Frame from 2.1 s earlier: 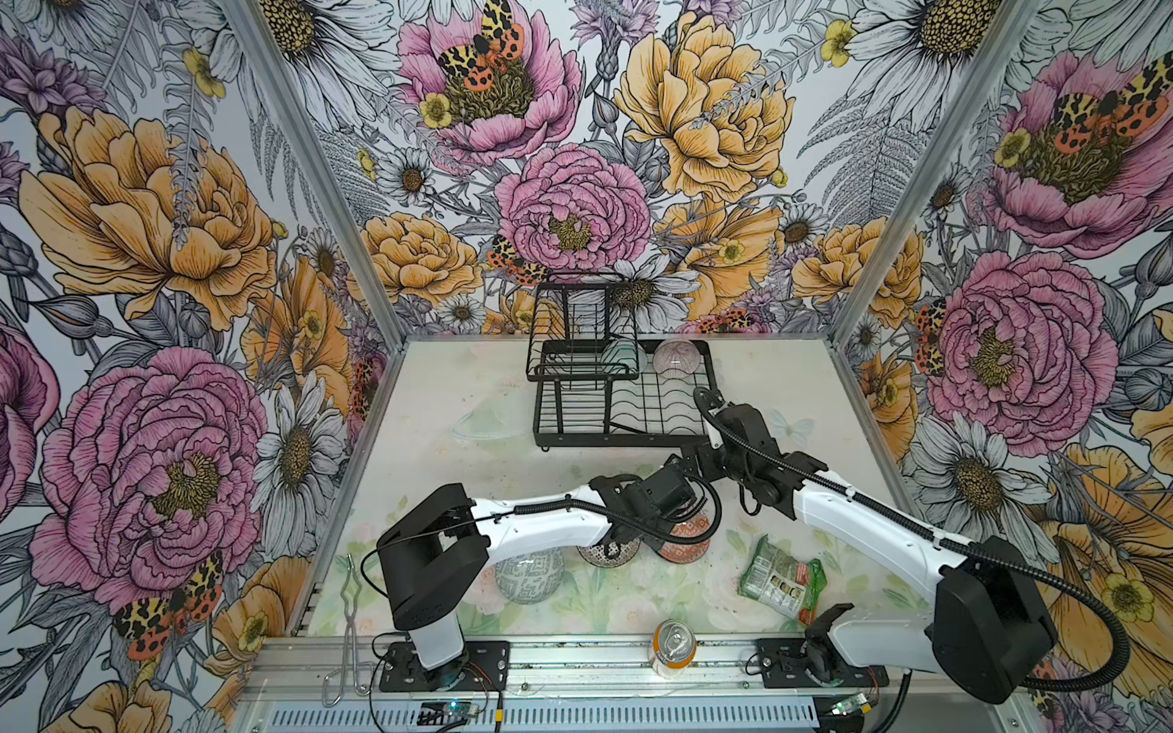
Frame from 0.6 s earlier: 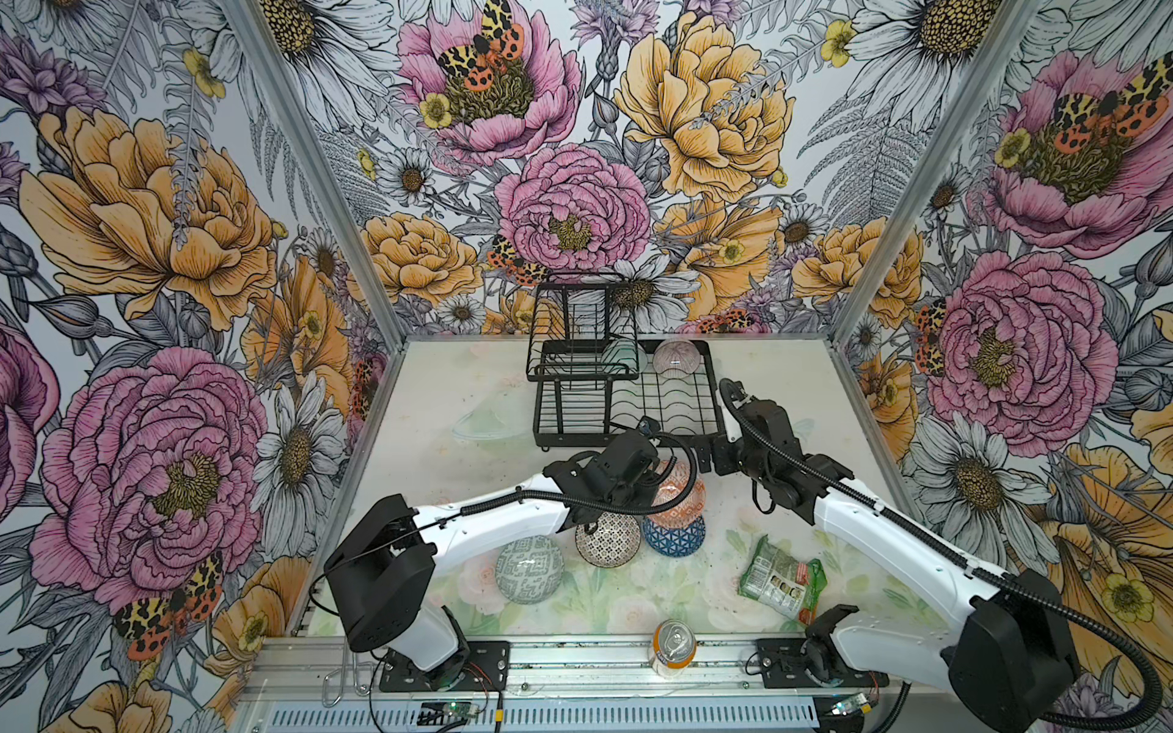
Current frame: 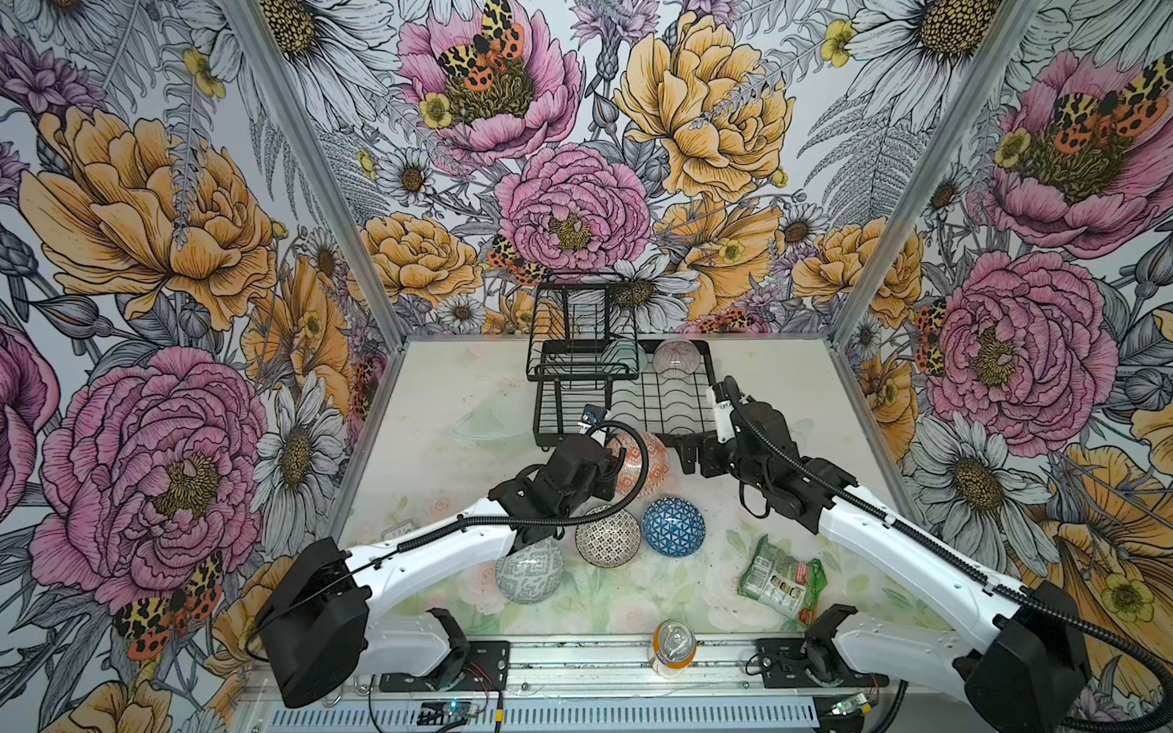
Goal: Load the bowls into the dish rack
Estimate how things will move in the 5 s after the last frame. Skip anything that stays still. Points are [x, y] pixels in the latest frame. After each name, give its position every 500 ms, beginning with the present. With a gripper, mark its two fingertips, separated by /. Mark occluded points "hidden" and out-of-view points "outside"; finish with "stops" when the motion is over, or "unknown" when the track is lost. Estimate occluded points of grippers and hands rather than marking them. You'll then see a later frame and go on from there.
orange patterned bowl: [636, 464] [629, 444] [631, 434] [633, 426] [635, 421] [654, 411] [666, 404] hidden hidden hidden hidden
robot's left gripper: [608, 452]/[611, 452] [602, 435]/[605, 435] [608, 421]/[611, 422] [610, 421]/[613, 421] [607, 419]/[610, 419] [582, 414]/[630, 429] [574, 421]/[620, 437] stops
robot's right gripper: [675, 440]/[721, 431] [652, 434]/[696, 424] [643, 428]/[677, 421] [652, 415]/[661, 413] [650, 411]/[657, 409] [674, 396]/[681, 393] [685, 390]/[691, 385] [668, 381]/[671, 375] [661, 359]/[664, 355] [660, 358]/[662, 353] [645, 356]/[648, 351]

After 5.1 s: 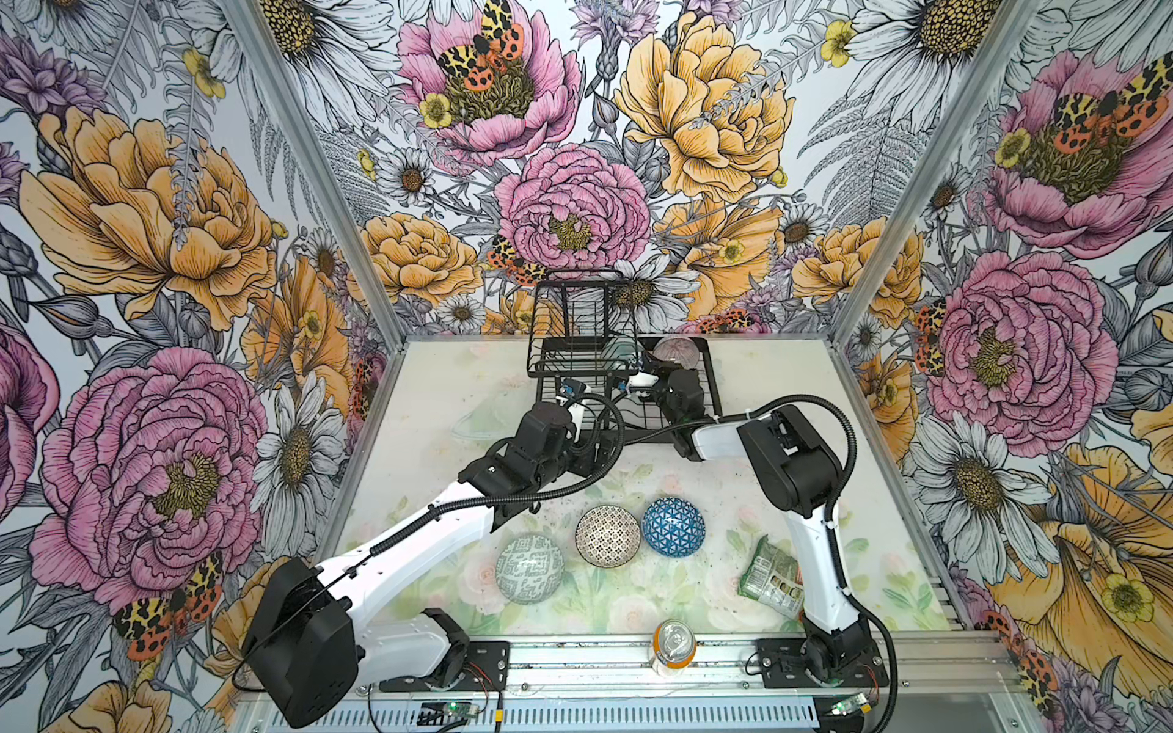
robot's left gripper: [569, 424]/[615, 439] [569, 423]/[615, 439] [568, 425]/[613, 441] [565, 425]/[611, 441] [563, 428]/[609, 444] [563, 427]/[609, 442] [563, 426]/[609, 442] [563, 426]/[609, 442] [563, 427]/[609, 442] [554, 426]/[602, 442] [537, 453]/[585, 465]
robot's right gripper: [642, 356]/[645, 351] [632, 352]/[634, 348] [630, 353]/[633, 348] [627, 362]/[630, 357] [630, 367]/[632, 362] [631, 375]/[633, 370] [631, 377]/[633, 372] [630, 383]/[635, 373] [631, 394]/[644, 366] [643, 396]/[663, 361] [661, 394]/[689, 362]

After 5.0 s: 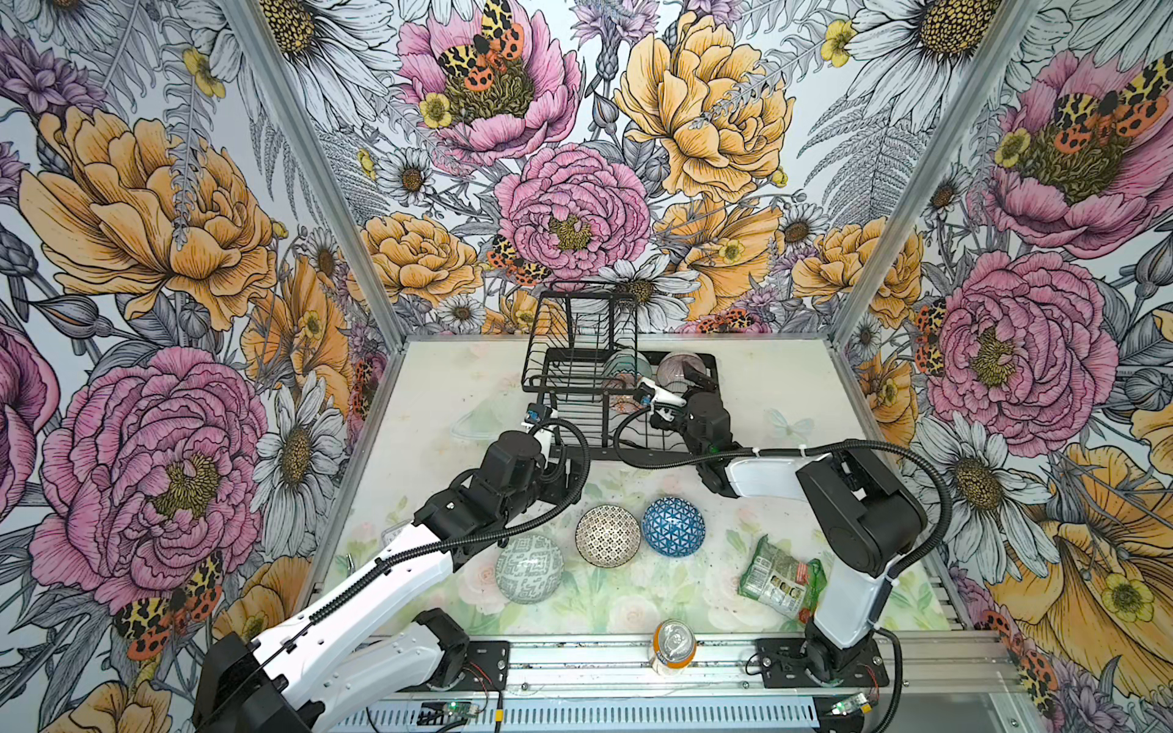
grey-green patterned bowl: [530, 568] [530, 568] [530, 568] [530, 568] [532, 568] [533, 568] [539, 566] [539, 566] [539, 539] [555, 493] [590, 465]
robot's left gripper: [538, 450]/[586, 463] [504, 503]/[554, 500] [505, 548]/[556, 542] [481, 566]/[533, 556] [486, 579]/[523, 572] [501, 580]/[512, 577] [510, 571]/[515, 570] [508, 568]/[513, 567] [508, 533]/[512, 533] [532, 478]/[536, 478] [569, 440]/[573, 441]
robot's right gripper: [660, 396]/[687, 363] [668, 387]/[711, 362] [673, 407]/[717, 391] [672, 413]/[715, 398] [671, 416]/[714, 401] [671, 416]/[713, 401] [671, 416]/[713, 401] [670, 415]/[712, 400] [670, 413]/[713, 398] [671, 407]/[715, 392] [668, 405]/[710, 389]

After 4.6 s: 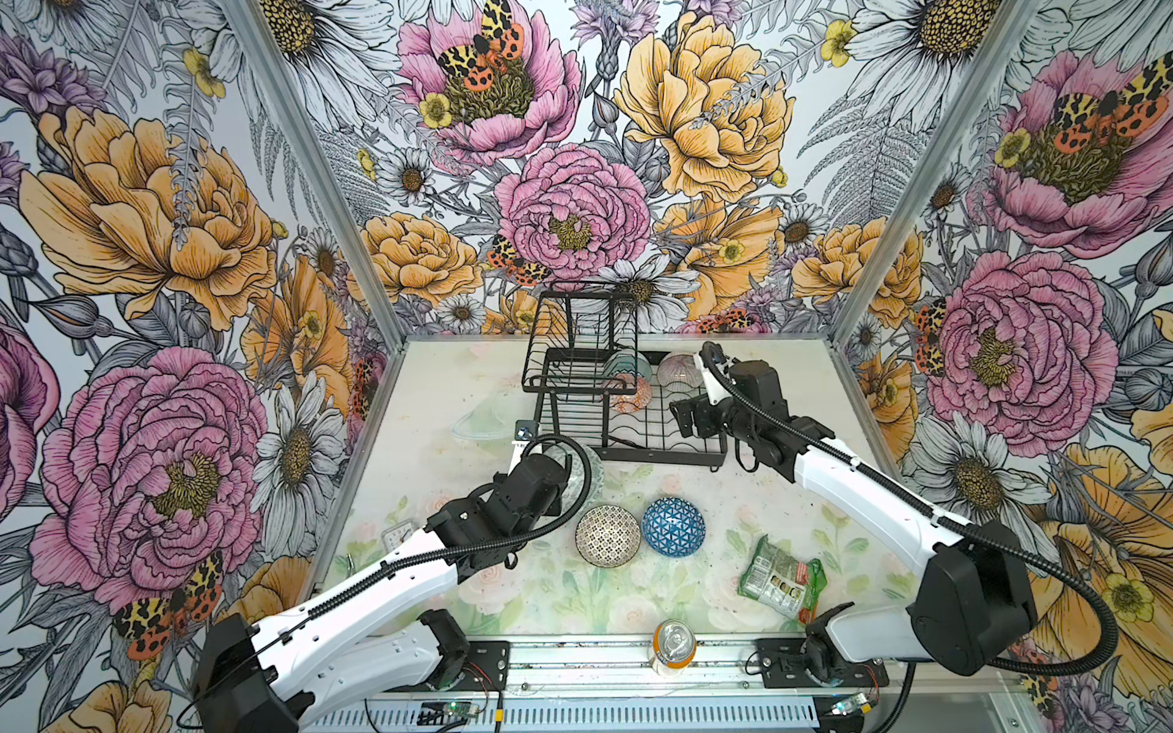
grey-green patterned bowl: [559, 484] [598, 460] [635, 438] [650, 427] [660, 423] [662, 423] [663, 423] [673, 419] [683, 412] [685, 406] [683, 399]
robot's left gripper: [539, 469]/[544, 469] [578, 436]/[582, 437] [611, 427]/[615, 428] [635, 416]/[639, 417] [644, 409]/[647, 410] [645, 409]/[649, 410] [636, 411]/[652, 417] [604, 412]/[650, 433] [594, 410]/[640, 430] stops
robot's right gripper: [672, 405]/[716, 390] [666, 405]/[708, 387] [657, 416]/[697, 397] [658, 418]/[697, 405] [663, 419]/[690, 413] [679, 414]/[686, 413] [680, 415]/[687, 413] [693, 410]/[700, 407] [707, 380]/[714, 376] [705, 367]/[710, 361] [697, 373]/[700, 367]

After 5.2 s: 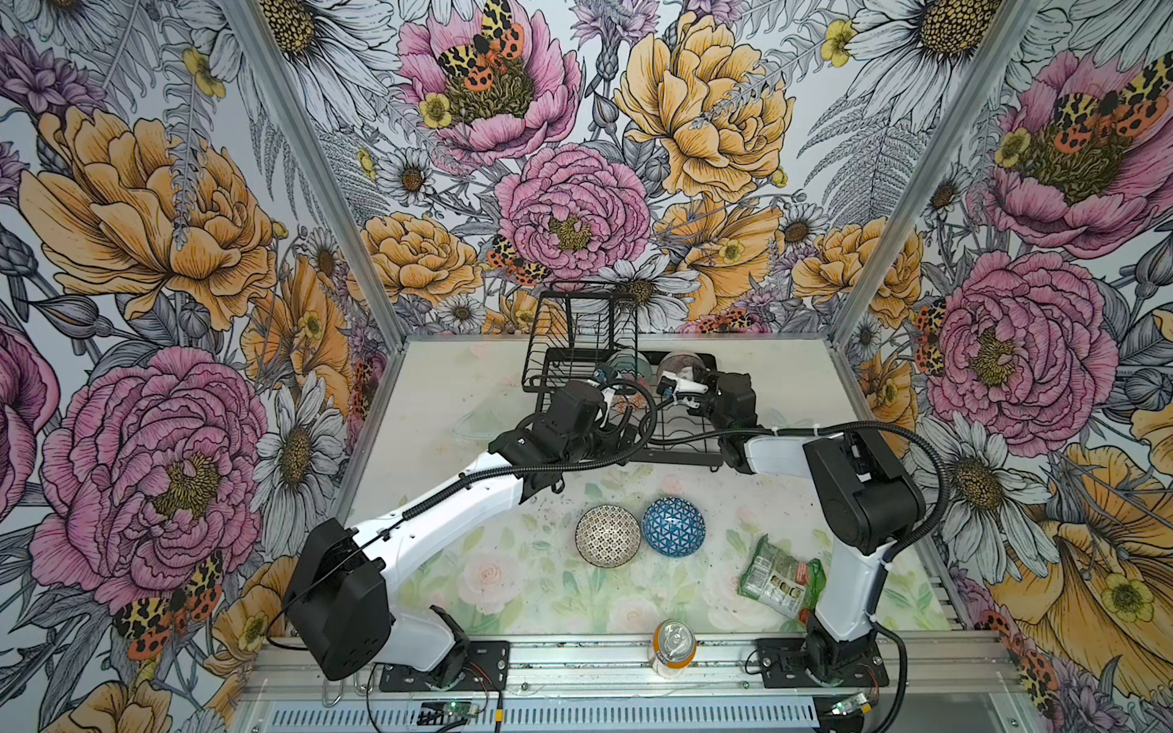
robot's left gripper: [590, 411]/[636, 431] [589, 415]/[634, 435] [589, 418]/[634, 438] [589, 420]/[634, 440] [589, 421]/[634, 441] [588, 422]/[633, 442] [587, 424]/[631, 444] [584, 427]/[628, 447] [579, 431]/[624, 449] [552, 455]/[599, 471] [535, 503]/[582, 515]
robot's right gripper: [694, 371]/[697, 365] [691, 369]/[694, 364] [690, 371]/[692, 366] [688, 378]/[690, 372] [686, 381]/[689, 375] [688, 381]/[690, 376] [687, 385]/[692, 374] [684, 395]/[703, 363] [689, 388]/[724, 356] [687, 405]/[734, 386] [682, 416]/[728, 406]

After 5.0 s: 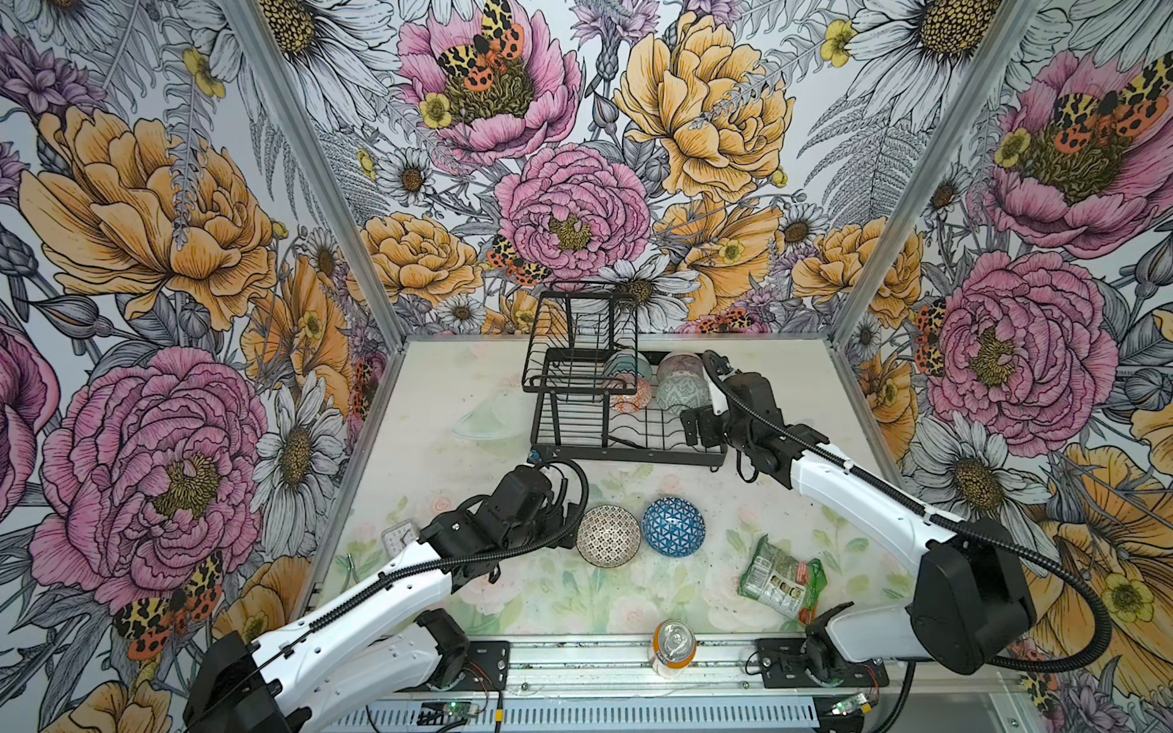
brown and white lattice bowl: [607, 535] [607, 535] [607, 535] [608, 537] [608, 543] [604, 545] [602, 519] [617, 476] [636, 448] [644, 437] [647, 432]
robot's left gripper: [535, 503]/[582, 515] [545, 527]/[591, 537] [555, 528]/[600, 537] [560, 540]/[600, 548] [578, 544]/[592, 546] [582, 541]/[586, 542] [577, 516]/[581, 517] [595, 456]/[600, 457] [614, 433]/[618, 434] [622, 423]/[626, 425] [626, 418]/[630, 419]
robot's right gripper: [682, 416]/[728, 406] [675, 423]/[719, 412] [674, 424]/[718, 413] [675, 424]/[719, 412] [675, 423]/[719, 412] [677, 423]/[721, 412] [679, 420]/[723, 408] [681, 414]/[724, 402] [668, 423]/[709, 409] [656, 431]/[691, 419] [658, 427]/[673, 423]

